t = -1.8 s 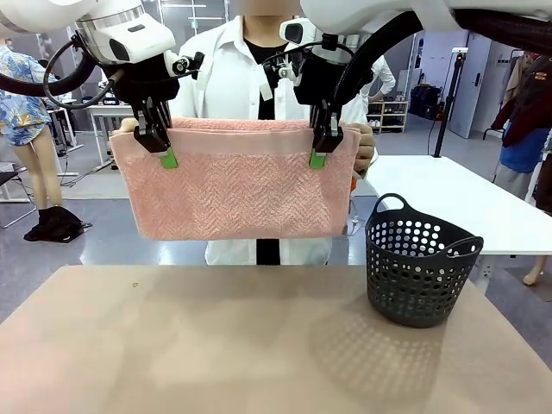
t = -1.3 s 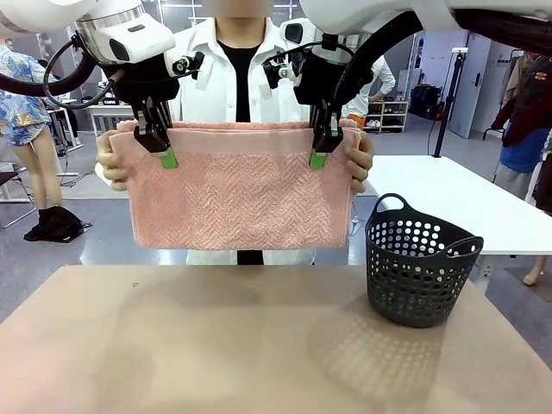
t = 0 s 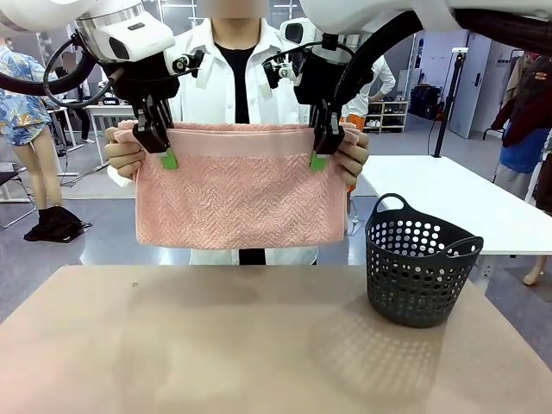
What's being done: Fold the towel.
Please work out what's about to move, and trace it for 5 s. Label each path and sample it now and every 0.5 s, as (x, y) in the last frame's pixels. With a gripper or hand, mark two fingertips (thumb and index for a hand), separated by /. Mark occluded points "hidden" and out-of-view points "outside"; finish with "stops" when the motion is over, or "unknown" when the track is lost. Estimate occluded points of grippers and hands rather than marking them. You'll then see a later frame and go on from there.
pink towel: (239, 186) (246, 181) (247, 184) (230, 228) (234, 257) (245, 279) (255, 302) (262, 306) (266, 312) (261, 344) (262, 348)
hand on the left: (118, 130)/(141, 148) (129, 129)/(147, 148) (135, 141)/(151, 160) (142, 214)/(136, 228) (176, 236)/(166, 251) (217, 241)/(208, 259) (258, 246)/(250, 267) (254, 257)/(241, 274) (241, 271)/(223, 286) (243, 300)/(218, 318) (221, 269)/(219, 279)
hand on the right: (358, 134)/(339, 146) (358, 130)/(339, 144) (353, 145)/(335, 157) (317, 223)/(315, 234) (304, 257)/(309, 265) (300, 276)/(307, 281) (295, 295)/(305, 297) (292, 285)/(306, 296) (291, 278)/(308, 297) (298, 308)/(312, 322) (339, 255)/(336, 264)
robot's left gripper: (167, 172)/(176, 148) (164, 148)/(171, 124) (81, 65)/(80, 45) outside outside stops
robot's right gripper: (313, 152)/(319, 174) (322, 125)/(327, 149) (401, 68)/(404, 89) (539, 40)/(525, 51) outside/(550, 53) stops

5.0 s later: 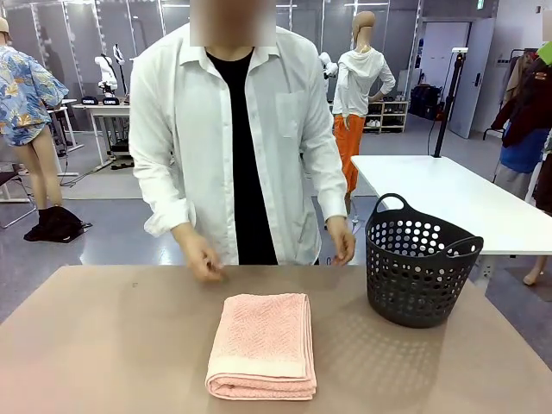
black perforated basket: (418, 266) (418, 266) (420, 231) (422, 196) (424, 160) stops
hand on the left: (221, 269)/(219, 279) (275, 232)/(277, 239) (326, 205)/(331, 211) (377, 177)/(386, 184) (429, 150)/(440, 156) (399, 182)/(401, 189) (370, 213)/(363, 222) (366, 227)/(355, 237) (362, 227)/(352, 238) (340, 230)/(331, 240) (315, 236)/(305, 245)
hand on the right: (339, 255)/(336, 264) (381, 205)/(378, 216) (387, 180)/(386, 189) (393, 154)/(394, 163) (399, 129)/(402, 136) outside outside outside outside outside outside
robot's left gripper: outside outside outside outside outside (86, 174)/(62, 181) (158, 250)/(132, 261) (198, 284)/(174, 298) (201, 286)/(177, 301) (202, 288)/(179, 302) (222, 304)/(200, 319)

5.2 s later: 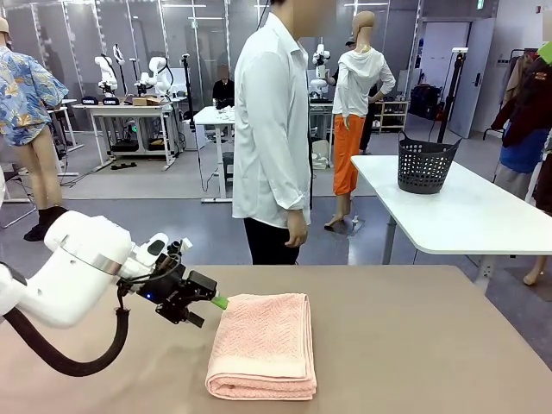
pink towel: (262, 348) (262, 348) (262, 348) (262, 347) (257, 346) (221, 344) (133, 347) (78, 341) (59, 334) (59, 338) (59, 340)
hand on the left: (304, 238)/(294, 247) (324, 216)/(316, 225) (317, 225)/(308, 233) (318, 224)/(309, 233) (318, 226)/(309, 235) (317, 225)/(308, 234) (317, 225)/(308, 234) (318, 225)/(308, 235) (319, 225)/(310, 234) (321, 223)/(312, 233) (323, 223)/(314, 232)
robot's left gripper: (226, 307)/(204, 322) (236, 318)/(214, 334) (241, 329)/(234, 335) (239, 334)/(238, 335) (238, 332)/(235, 335) (207, 327)/(204, 330) (127, 328)/(125, 330) (47, 320)/(45, 322) (43, 310)/(38, 316) (40, 298)/(26, 312) (34, 285)/(15, 299)

